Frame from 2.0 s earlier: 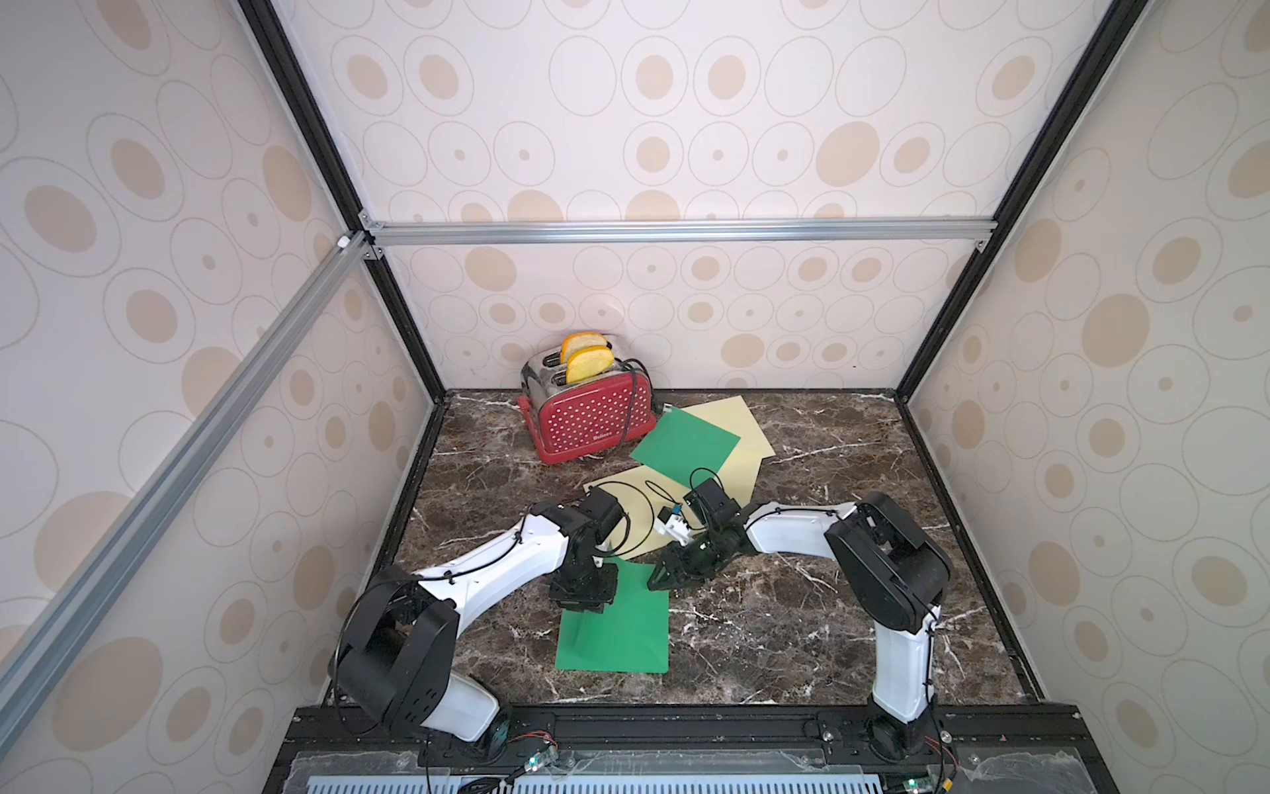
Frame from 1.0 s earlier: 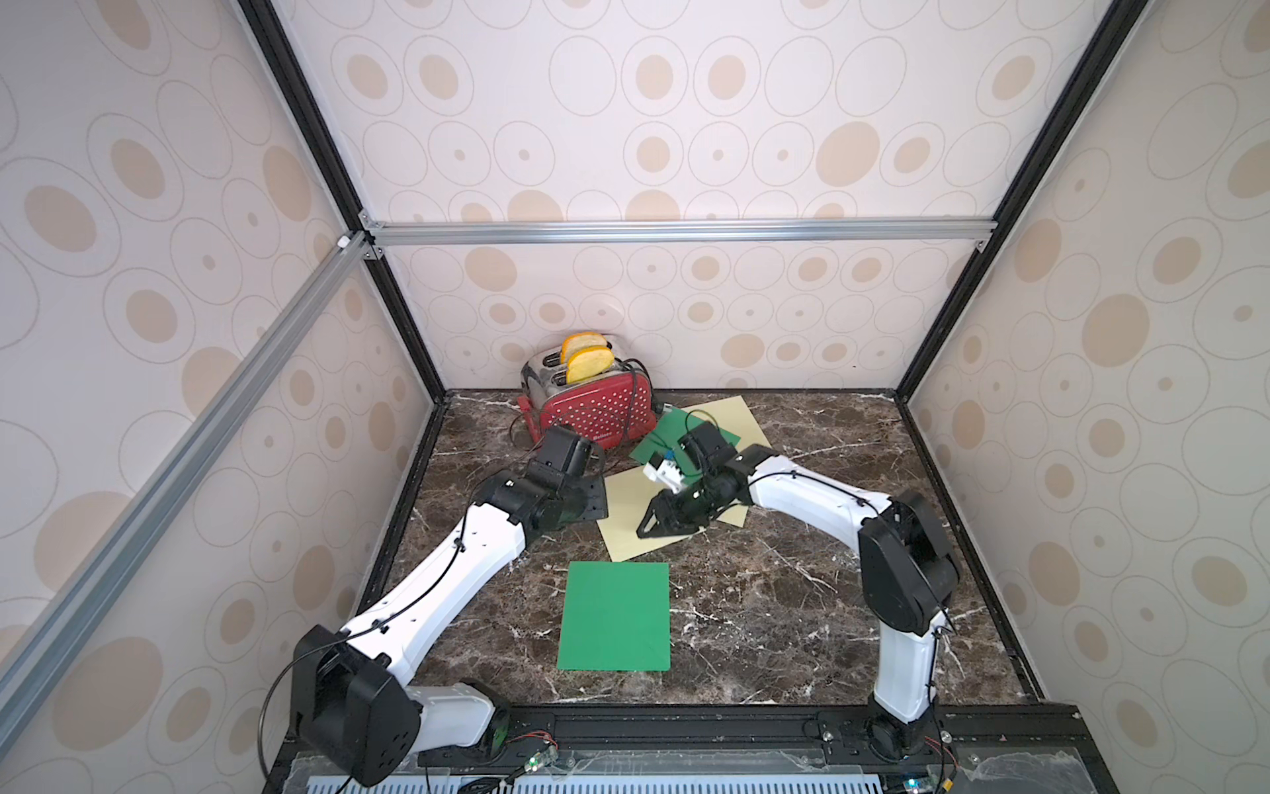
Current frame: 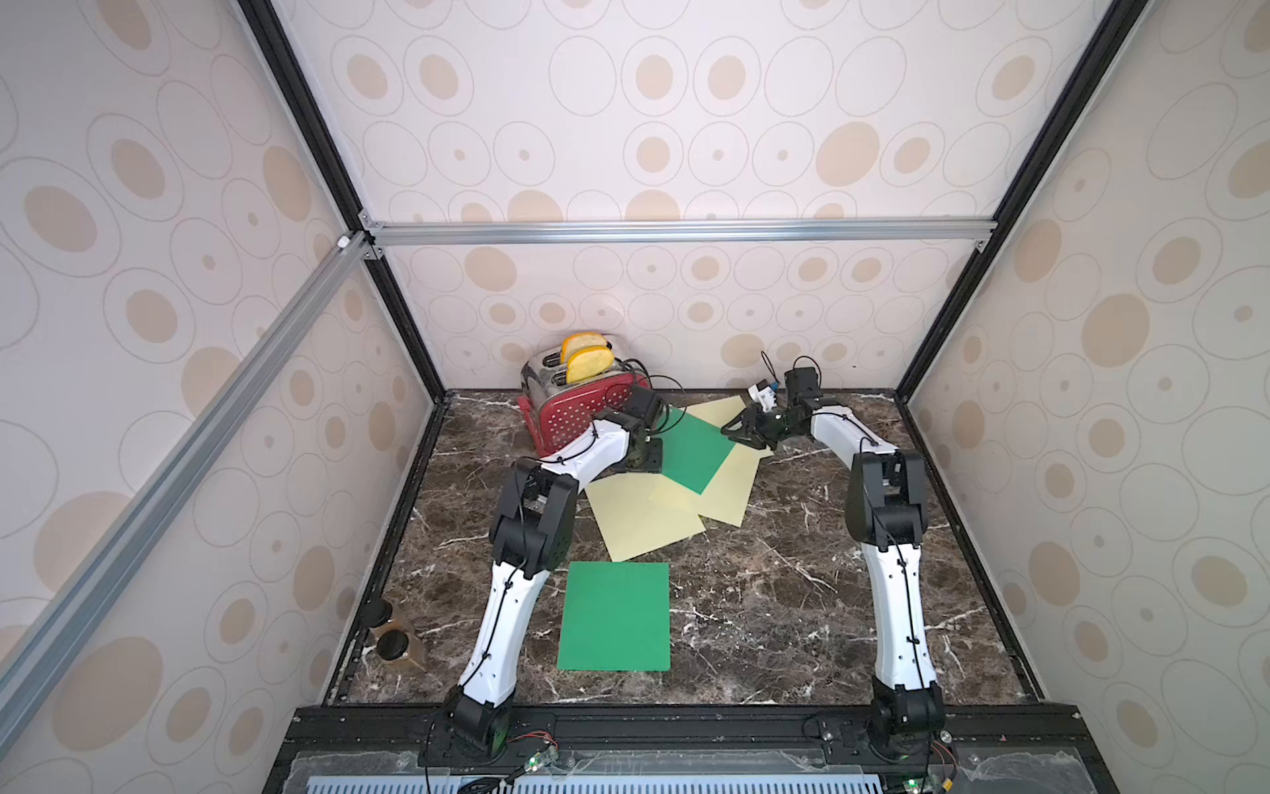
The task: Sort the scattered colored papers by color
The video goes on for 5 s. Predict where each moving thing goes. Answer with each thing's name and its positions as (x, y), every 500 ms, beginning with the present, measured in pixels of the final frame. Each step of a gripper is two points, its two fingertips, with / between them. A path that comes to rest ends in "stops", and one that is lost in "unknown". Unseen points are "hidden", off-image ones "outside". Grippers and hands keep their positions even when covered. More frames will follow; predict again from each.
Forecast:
green paper sheet: (689, 451) (696, 454) (704, 457) (710, 461) (716, 464) (722, 466) stops
yellow paper sheet: (714, 478) (718, 484) (721, 489) (726, 495) (730, 500) stops
yellow paper sheet: (722, 435) (730, 441) (737, 448) (743, 452) (748, 457) stops
robot's left gripper: (633, 464)/(655, 463) (628, 470)/(650, 470) (631, 459)/(655, 459) (649, 451)/(672, 450) (658, 453)/(680, 450) (676, 465)/(697, 459) (710, 441)/(726, 428) (724, 460)/(738, 445) (700, 455)/(723, 449) (698, 460)/(720, 455) (698, 452)/(718, 444)
robot's right gripper: (721, 430)/(728, 436) (708, 432)/(714, 439) (731, 451)/(740, 458) (737, 459)/(746, 465) stops

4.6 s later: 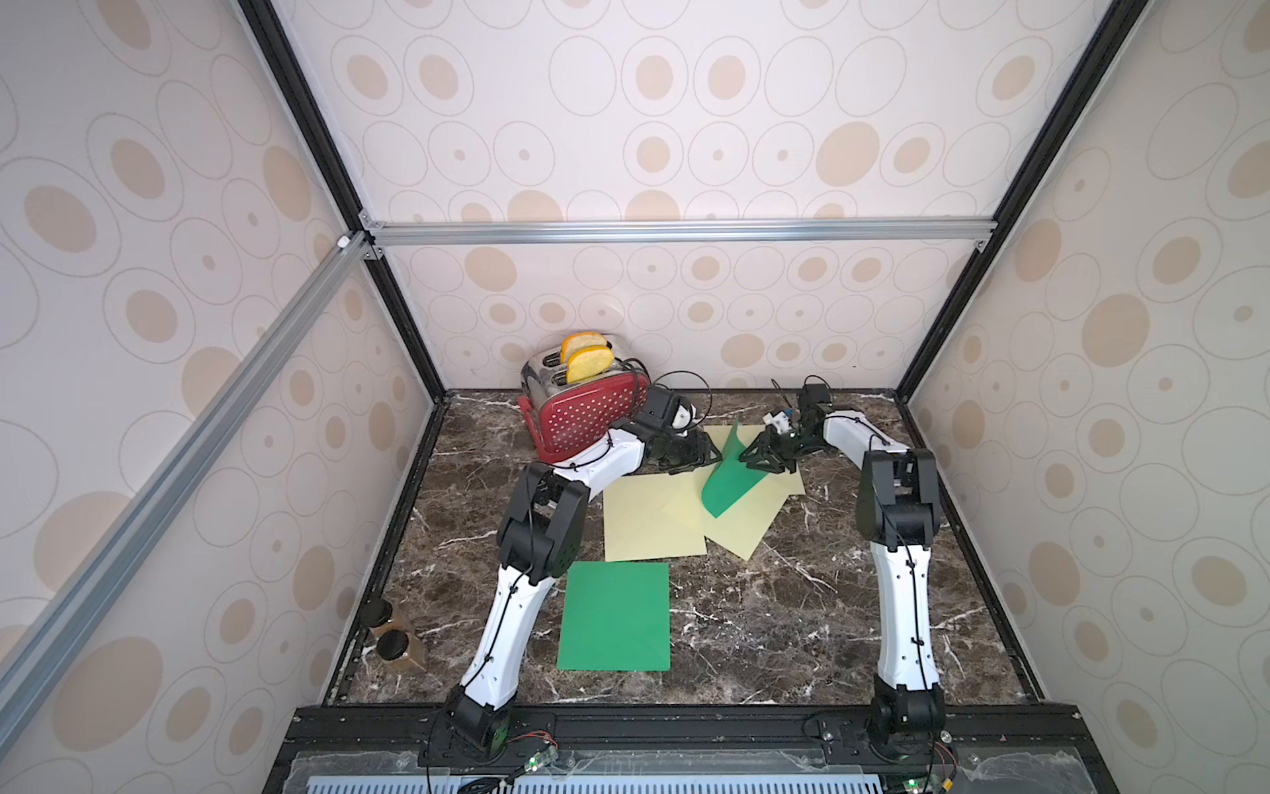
green paper sheet: (732, 472) (728, 469) (724, 466) (719, 466) (718, 466) (717, 462) (702, 424) (665, 544) (644, 612) (633, 625) (628, 616)
robot's left gripper: (699, 462)/(720, 456) (699, 443)/(717, 433) (682, 461)/(702, 454) (675, 462)/(691, 458) (686, 464)/(695, 461) (688, 460)/(689, 460) (698, 413)/(699, 413) (656, 528)/(656, 528) (631, 585)/(631, 585) (620, 592)/(620, 592) (615, 585)/(616, 585)
robot's right gripper: (739, 459)/(747, 466) (739, 458)/(747, 466) (739, 458)/(747, 466) (739, 458)/(747, 466) (739, 458)/(747, 466) (736, 452)/(748, 465) (760, 428)/(780, 440) (758, 484)/(778, 496) (729, 517)/(748, 526) (698, 534)/(712, 541) (688, 541)/(703, 547)

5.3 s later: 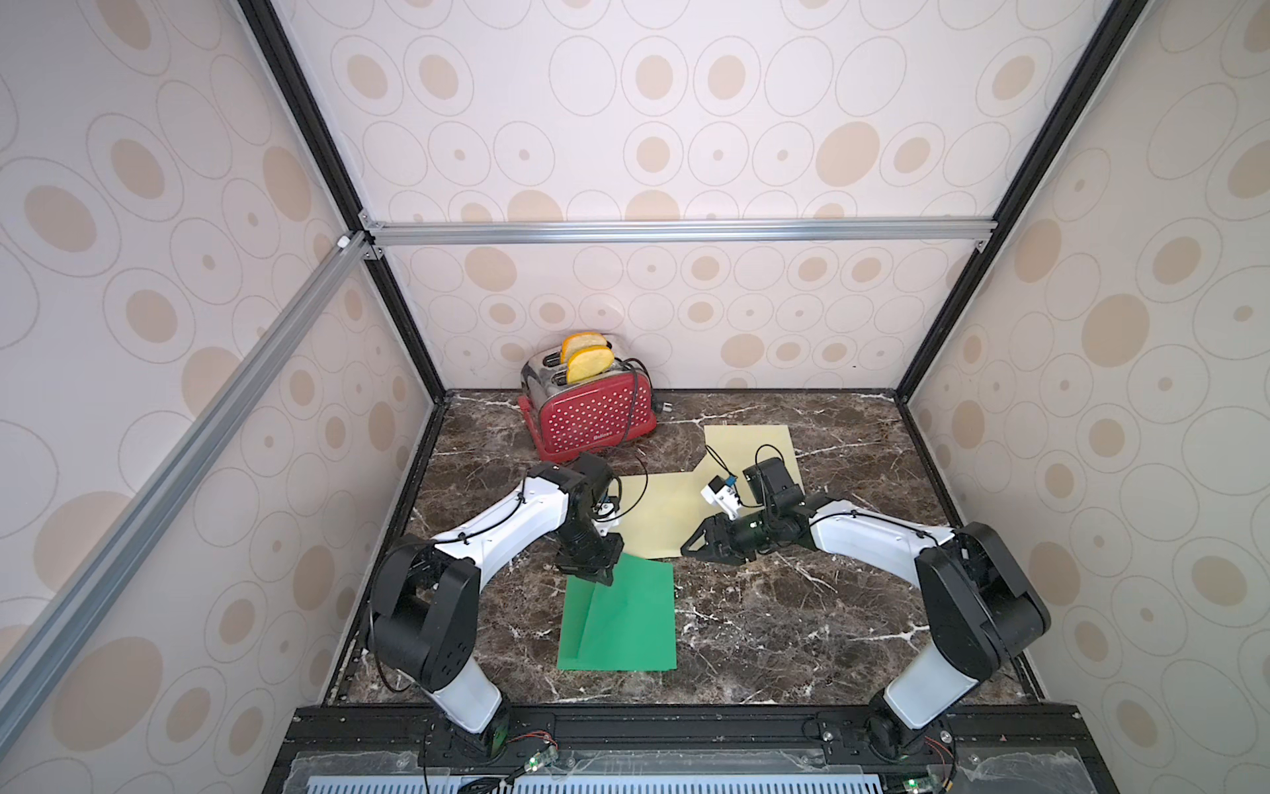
robot's left gripper: (609, 582)/(609, 582) (604, 584)/(604, 584) (602, 583)/(602, 583) (604, 580)/(605, 580) (605, 576)/(605, 576) (602, 578)/(603, 578) (602, 579)/(602, 579) (601, 580)/(602, 580) (589, 583)/(597, 584) (562, 558)/(579, 562) (567, 522)/(589, 524)
robot's right gripper: (682, 551)/(696, 557) (671, 559)/(685, 564) (655, 565)/(669, 570) stops

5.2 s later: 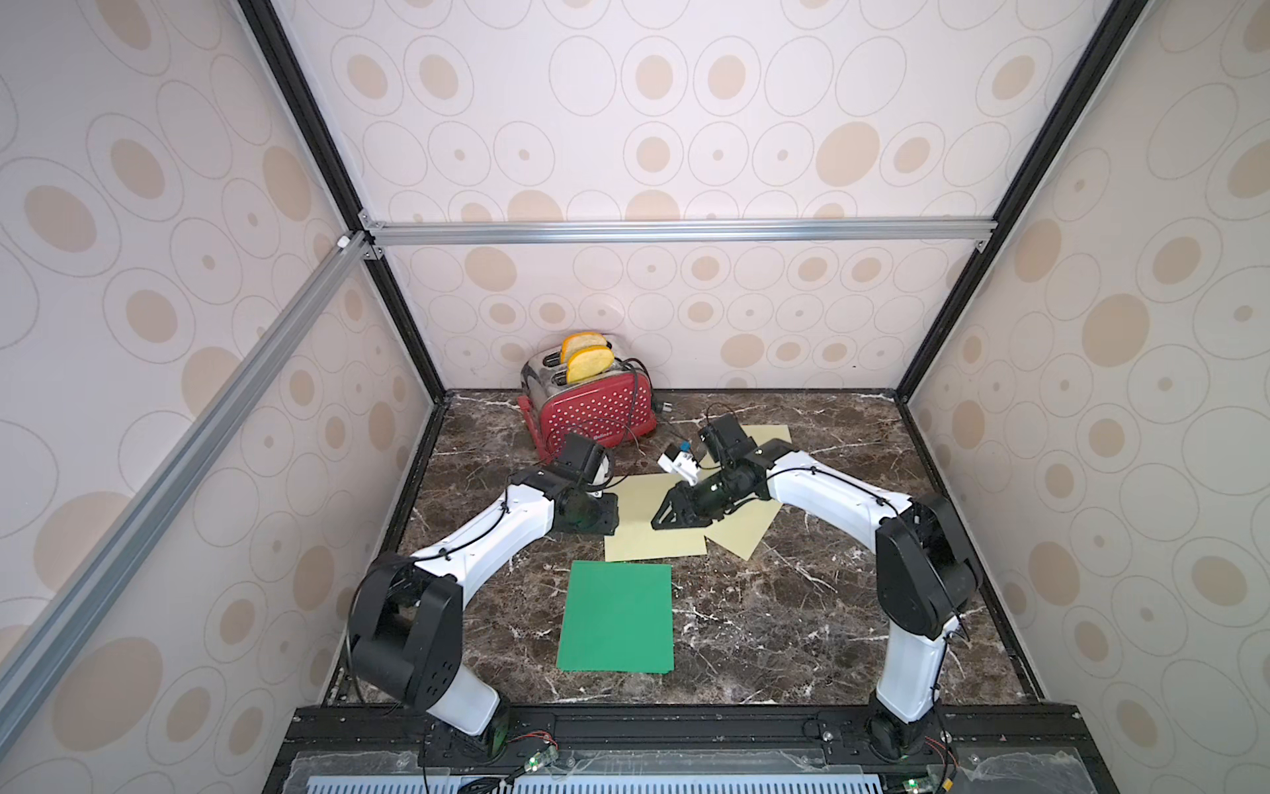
robot's left gripper: (596, 521)/(616, 521) (595, 527)/(615, 526) (592, 539)/(613, 538) (599, 536)/(619, 534) (600, 535)/(620, 533) (600, 535)/(621, 533) (596, 540)/(617, 537) (599, 542)/(621, 537) (624, 530)/(645, 523) (615, 533)/(638, 528) (610, 537)/(633, 532)
robot's right gripper: (654, 525)/(665, 526) (681, 479)/(690, 482) (684, 476)/(693, 480) (687, 480)/(696, 484) (685, 475)/(694, 479) (674, 469)/(682, 473) (680, 480)/(688, 484) stops

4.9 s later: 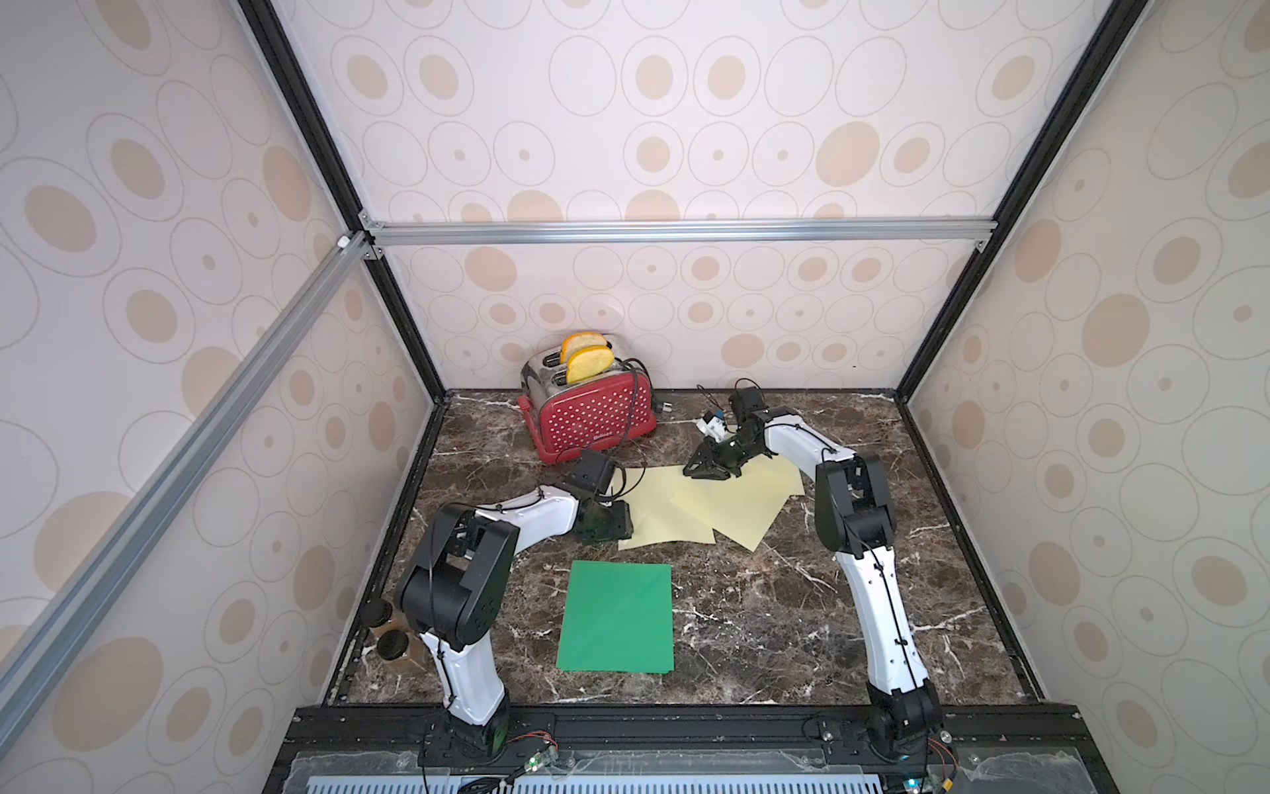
robot's left gripper: (607, 537)/(631, 533) (624, 529)/(646, 523) (616, 502)/(640, 499) (612, 498)/(636, 497) (599, 526)/(623, 521) (605, 542)/(630, 533) (606, 548)/(629, 536) (619, 540)/(639, 525) (626, 538)/(638, 519) (616, 532)/(624, 511) (622, 525)/(623, 523)

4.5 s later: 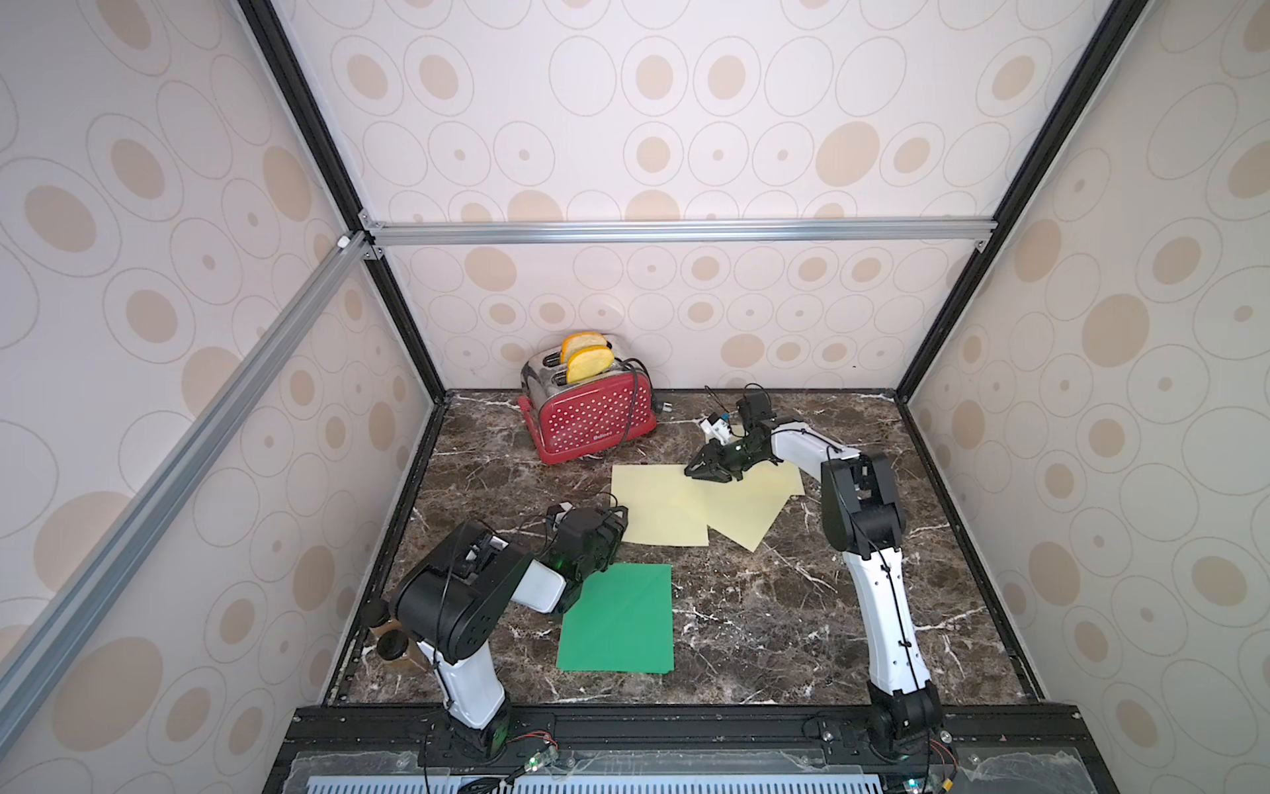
yellow paper sheet: (659, 504) (665, 486) (672, 468) (708, 464) (743, 488) (757, 539) (770, 569) (772, 608) (753, 648) (748, 644) (745, 634)
robot's left gripper: (616, 532)/(624, 511) (622, 525)/(623, 523) (637, 485)/(637, 485) (712, 417)/(712, 417) (752, 457)/(752, 457) (748, 540)/(748, 540) (778, 543)/(779, 543) (768, 567)/(768, 567) (739, 606)/(740, 606) (714, 604)/(715, 604) (704, 592)/(705, 592)
robot's right gripper: (685, 473)/(693, 477) (685, 473)/(693, 477) (705, 441)/(726, 447) (758, 472)/(786, 477) (791, 445)/(821, 452) (800, 481)/(829, 492) (799, 485)/(827, 496) (796, 486)/(824, 497) (789, 519)/(814, 532) (787, 553)/(809, 566) (778, 575)/(786, 582)

